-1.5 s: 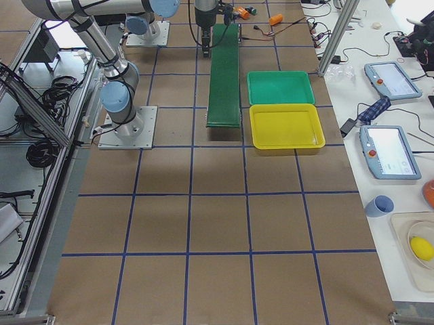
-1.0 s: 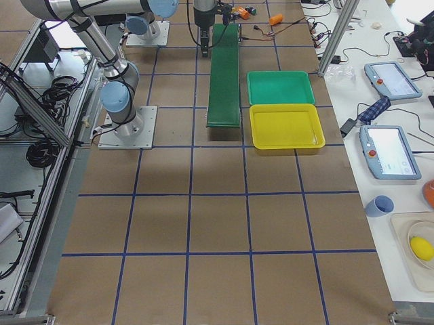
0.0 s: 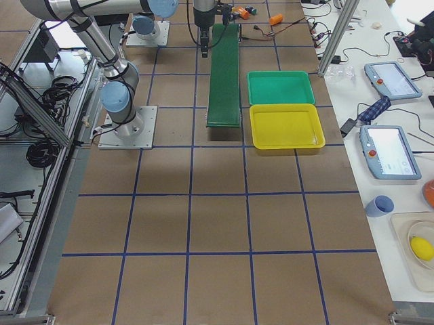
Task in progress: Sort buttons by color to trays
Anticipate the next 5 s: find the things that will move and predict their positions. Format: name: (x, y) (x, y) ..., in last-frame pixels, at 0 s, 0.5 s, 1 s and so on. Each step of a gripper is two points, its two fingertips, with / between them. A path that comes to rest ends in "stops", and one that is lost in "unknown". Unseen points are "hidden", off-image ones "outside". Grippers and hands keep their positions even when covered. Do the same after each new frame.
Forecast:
plain orange cylinder: (275, 19) (275, 19) (275, 19) (275, 19) (275, 19) (271, 15) (264, 8) (251, 6) (234, 12) (229, 20) (224, 28)
robot's left gripper: outside outside outside/(278, 5) (275, 9)/(282, 15) (275, 17)/(282, 22) (276, 21)/(281, 25) (271, 16)/(276, 19) (249, 7)/(256, 10) (231, 16)/(238, 18) (224, 23)/(232, 25) (222, 24)/(231, 28)

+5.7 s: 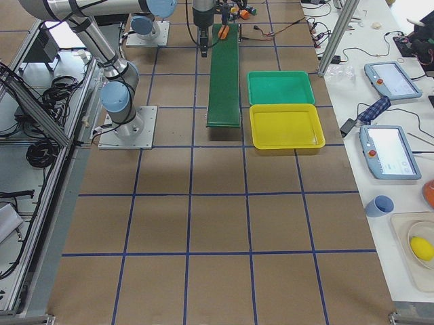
plain orange cylinder: (223, 32) (225, 34) (225, 36) (224, 38) (224, 39) (224, 41) (224, 43) (224, 45) (224, 47) (224, 49) (224, 51)
orange cylinder with white print: (242, 13) (242, 13) (242, 13) (242, 13) (243, 13) (243, 13) (244, 12) (245, 9) (241, 11) (235, 17) (231, 24)
robot's left gripper: (227, 11)/(239, 17) outside/(244, 0) outside outside/(243, 4) (246, 7)/(240, 12) (249, 11)/(242, 16) (249, 14)/(243, 19) (248, 13)/(244, 15) (247, 11)/(242, 14) (236, 21)/(230, 23) (233, 26)/(225, 28)

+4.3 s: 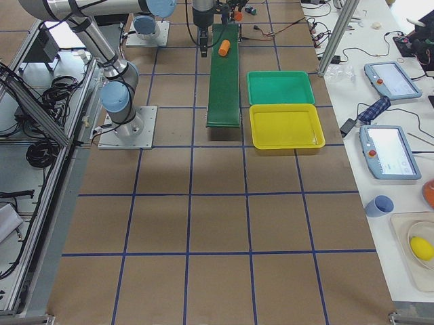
plain orange cylinder: (224, 48) (224, 50) (224, 52) (224, 54) (224, 56) (224, 58) (224, 61) (224, 63) (224, 65) (224, 67) (224, 69)
orange cylinder with white print: (237, 14) (233, 21) (228, 28) (227, 32) (227, 34) (227, 35) (227, 37) (227, 39) (227, 41) (226, 43) (226, 44)
robot's left gripper: (241, 17)/(234, 19) (234, 24)/(227, 25) (233, 27)/(224, 30) (241, 13)/(230, 19) (237, 2)/(231, 7) (233, 3)/(235, 8) (232, 9)/(238, 15) (231, 15)/(237, 21) (233, 19)/(235, 21) (233, 16)/(236, 18) (231, 22)/(235, 24)

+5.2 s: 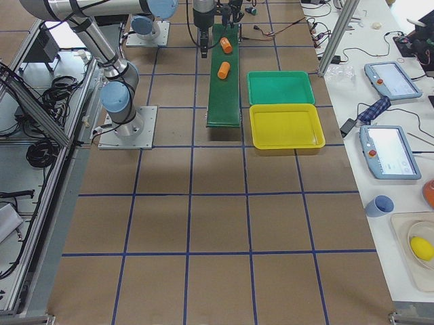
plain orange cylinder: (224, 70) (224, 73) (224, 75) (224, 77) (223, 79) (223, 81) (223, 84) (223, 86) (223, 88) (223, 90) (223, 93)
orange cylinder with white print: (226, 45) (226, 47) (226, 49) (226, 51) (226, 53) (226, 55) (226, 57) (225, 59) (225, 61) (225, 63) (225, 65)
green push button: (233, 20) (230, 27) (226, 33) (226, 36) (226, 38) (226, 40) (226, 42) (226, 44) (226, 46) (226, 48) (226, 49)
green push button: (251, 10) (251, 10) (251, 10) (251, 10) (251, 10) (251, 10) (250, 8) (247, 6) (240, 10) (233, 18) (230, 23)
robot's left gripper: (229, 26)/(234, 29) (227, 27)/(233, 31) (236, 6)/(244, 11) outside/(248, 1) (254, 2)/(249, 6) (255, 9)/(248, 12) (253, 13)/(250, 15) (250, 8)/(247, 10) (244, 11)/(239, 12) (236, 22)/(231, 23) (233, 28)/(227, 29)

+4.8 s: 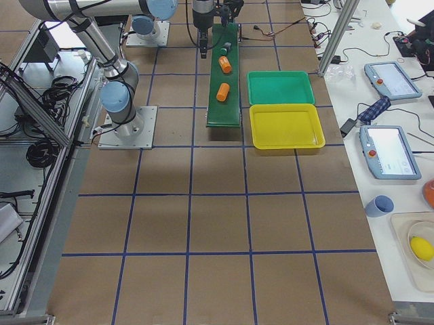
plain orange cylinder: (223, 92) (223, 95) (223, 98) (223, 100) (223, 103) (222, 105) (222, 107) (222, 110) (222, 113) (222, 116) (221, 122)
orange cylinder with white print: (225, 64) (225, 67) (225, 69) (225, 71) (225, 74) (225, 76) (225, 78) (224, 80) (224, 83) (224, 85) (224, 88)
green push button: (226, 49) (226, 51) (226, 52) (226, 55) (225, 57) (225, 59) (225, 61) (225, 63) (225, 66) (225, 68) (225, 70)
green push button: (231, 22) (230, 27) (229, 31) (229, 34) (229, 36) (229, 38) (229, 40) (229, 42) (229, 44) (229, 46) (229, 47)
yellow push button: hidden hidden (231, 10) (231, 10) (231, 10) (231, 9) (231, 7) (232, 8) (232, 15) (230, 26) (229, 33)
robot's left gripper: (233, 25)/(227, 27) (238, 25)/(226, 28) outside/(233, 3) outside (241, 5)/(231, 7) (238, 10)/(229, 12) (235, 12)/(230, 13) (237, 7)/(232, 9) (235, 18)/(229, 19) (233, 29)/(227, 30) (241, 17)/(228, 21)

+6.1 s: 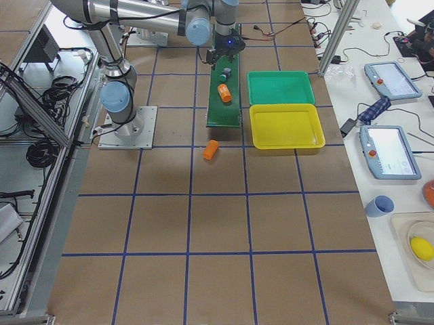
orange cylinder with white print: (224, 93) (224, 96) (224, 98) (224, 101) (224, 103) (224, 106) (224, 108) (226, 111) (226, 113) (226, 116) (226, 118)
green push button: (225, 74) (225, 77) (225, 79) (224, 82) (225, 84) (225, 86) (232, 85) (244, 79) (249, 82) (253, 86) (256, 90)
robot's left gripper: (229, 1)/(218, 3) (225, 6)/(215, 8) (222, 11)/(215, 12) (227, 6)/(222, 7) (235, 11)/(229, 13) (233, 25)/(227, 26) (236, 27)/(225, 29) (242, 13)/(230, 19) outside/(225, 6) outside outside
robot's right gripper: (230, 63)/(214, 69) (234, 63)/(218, 69) (237, 70)/(221, 73) (235, 78)/(219, 80) (233, 82)/(217, 84) (231, 85)/(220, 87) (236, 84)/(226, 86) (251, 77)/(241, 80) (263, 80)/(253, 84) (266, 81)/(255, 85) (261, 74)/(246, 80)

